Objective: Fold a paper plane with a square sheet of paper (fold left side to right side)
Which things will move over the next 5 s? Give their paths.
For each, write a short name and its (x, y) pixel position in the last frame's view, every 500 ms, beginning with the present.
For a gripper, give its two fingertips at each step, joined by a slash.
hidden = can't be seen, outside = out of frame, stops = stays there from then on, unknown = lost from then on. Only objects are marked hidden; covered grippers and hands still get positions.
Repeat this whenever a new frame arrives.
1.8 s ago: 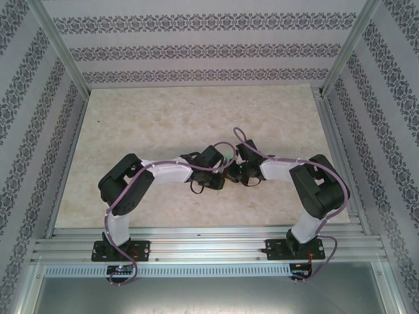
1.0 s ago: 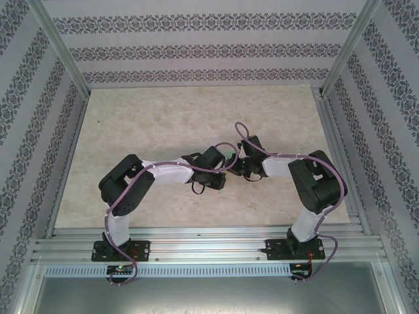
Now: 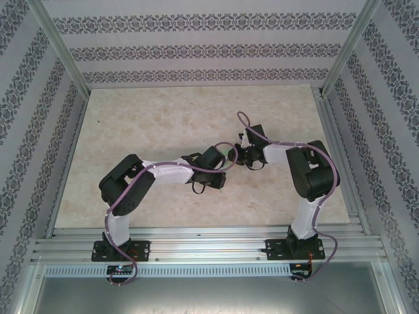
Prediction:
green paper: (223, 166) (223, 166) (223, 166) (223, 166) (222, 166) (225, 166) (230, 168) (232, 169) stops
robot's left gripper: (219, 183)/(222, 184) (220, 182)/(222, 183) (217, 184)/(223, 186) (179, 145)/(192, 141) (166, 166)/(178, 158) (173, 163)/(183, 156) (187, 159)/(198, 153) (188, 159)/(200, 153) (186, 161)/(198, 155) stops
robot's right gripper: (228, 158)/(229, 159) (232, 151)/(233, 151) (243, 142)/(246, 143) (228, 154)/(239, 156) (211, 164)/(221, 162) (231, 168)/(231, 168) (248, 171)/(251, 171) (228, 171)/(235, 170) (226, 180)/(237, 176) stops

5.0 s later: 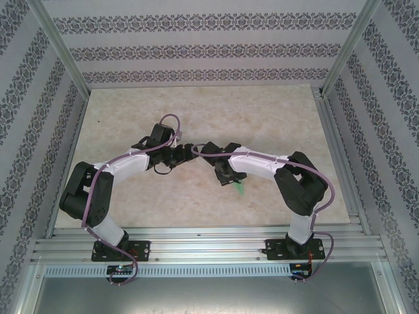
green paper: (233, 169) (238, 168) (243, 168) (247, 167) (246, 162) (244, 151) (238, 117) (237, 117) (237, 119) stops
robot's left gripper: (185, 161)/(198, 155) (185, 161)/(198, 155) (185, 162)/(198, 156) (183, 160)/(196, 154) (182, 160)/(196, 155) (171, 153)/(188, 149) (147, 159)/(170, 155) (140, 165)/(163, 162) (140, 165)/(163, 162) (125, 156)/(149, 148) (102, 156)/(127, 147)
robot's right gripper: (228, 180)/(239, 176) (231, 181)/(238, 179) (238, 177)/(238, 177) (248, 176)/(248, 176) (246, 180)/(249, 179) (245, 158)/(245, 158) (238, 126)/(238, 126) (236, 128)/(237, 128) (235, 129)/(242, 129) (253, 130)/(268, 129) (277, 146)/(302, 150)

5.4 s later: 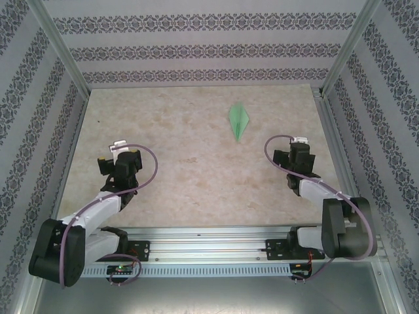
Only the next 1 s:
robot's left gripper: (106, 158)/(130, 152) (118, 150)/(141, 147) (122, 146)/(145, 146)
robot's right gripper: (280, 152)/(303, 156) (278, 138)/(300, 141) (279, 134)/(302, 137)

